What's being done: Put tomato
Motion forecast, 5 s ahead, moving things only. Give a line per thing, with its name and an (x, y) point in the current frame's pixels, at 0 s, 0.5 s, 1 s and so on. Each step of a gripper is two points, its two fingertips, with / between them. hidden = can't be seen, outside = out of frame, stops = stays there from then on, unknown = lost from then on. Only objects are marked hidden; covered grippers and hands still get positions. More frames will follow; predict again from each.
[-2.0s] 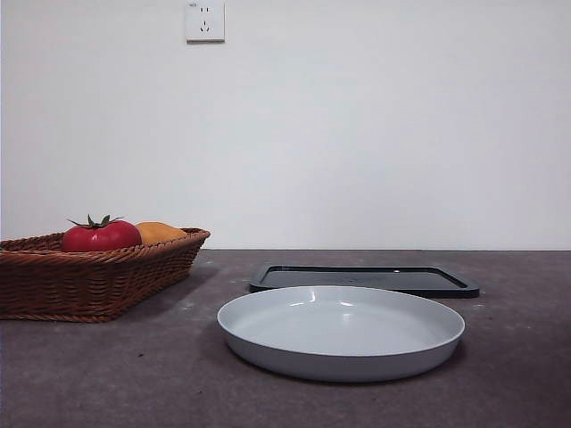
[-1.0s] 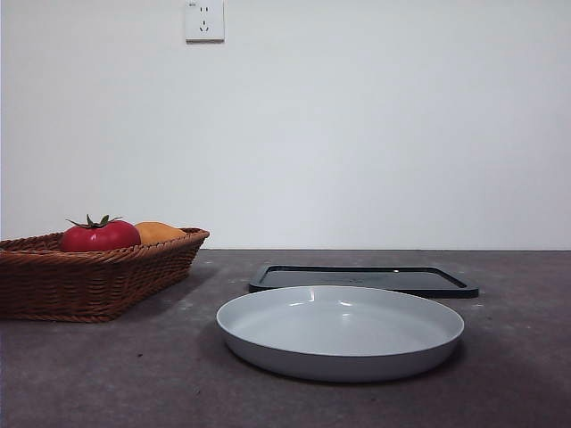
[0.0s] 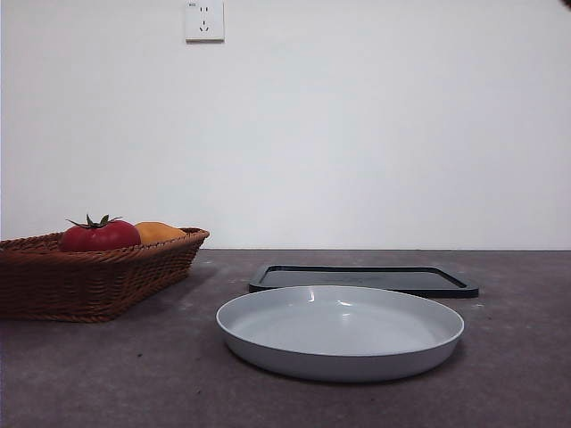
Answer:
red tomato: (101, 252) (101, 252) (101, 252) (101, 252) (101, 252) (100, 252) (101, 224) (105, 148) (193, 118) (288, 199) (320, 265)
left gripper: outside (78, 43)/(87, 35) (39, 91)/(45, 87) (1, 102)/(86, 95) (55, 179)/(131, 173) (71, 237)/(141, 235) (68, 238)/(140, 237) (74, 164)/(151, 167) (160, 140)/(246, 139) (255, 219)/(343, 225) (288, 279)/(374, 295)
right gripper: (563, 2)/(568, 7) (513, 4)/(521, 12) (551, 45)/(557, 51) (550, 45)/(556, 52) (550, 45)/(556, 52) (545, 44)/(551, 50) (545, 44)/(551, 50) (545, 44)/(551, 50) (546, 44)/(552, 50) (551, 46)/(558, 53) (555, 48)/(561, 54)

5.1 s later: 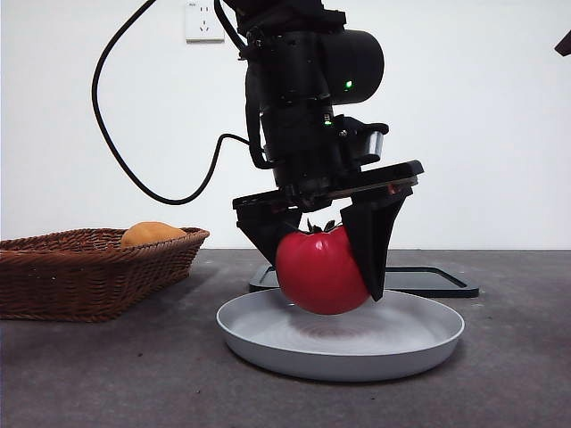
red tomato: (324, 269) (335, 268) (331, 292) (328, 291) (333, 291) (335, 291) (333, 291) (333, 291) (332, 283) (334, 259) (353, 227)
left gripper: (291, 284)/(377, 300) (301, 283)/(389, 297) (297, 306)/(384, 323) (283, 253)/(380, 247) (269, 120)/(361, 78) outside outside outside outside outside outside
right gripper: (555, 48)/(561, 54) (555, 48)/(561, 54) (555, 48)/(561, 54) (555, 48)/(561, 54) (537, 41)/(557, 61) (434, 33)/(526, 116) (353, 171)/(451, 206) (298, 233)/(389, 239) (289, 285)/(377, 276) (298, 272)/(376, 258) (325, 237)/(385, 229)

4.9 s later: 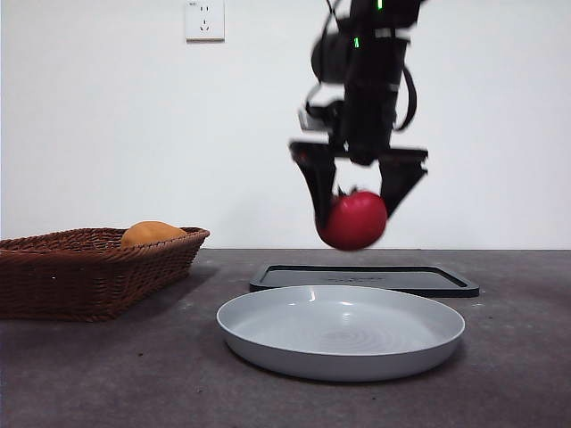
red tomato: (352, 220) (359, 255) stops
right gripper: (323, 229)/(384, 222) (332, 265)/(389, 256) (322, 176)/(386, 178) (406, 117)/(485, 117) outside outside outside outside outside outside outside

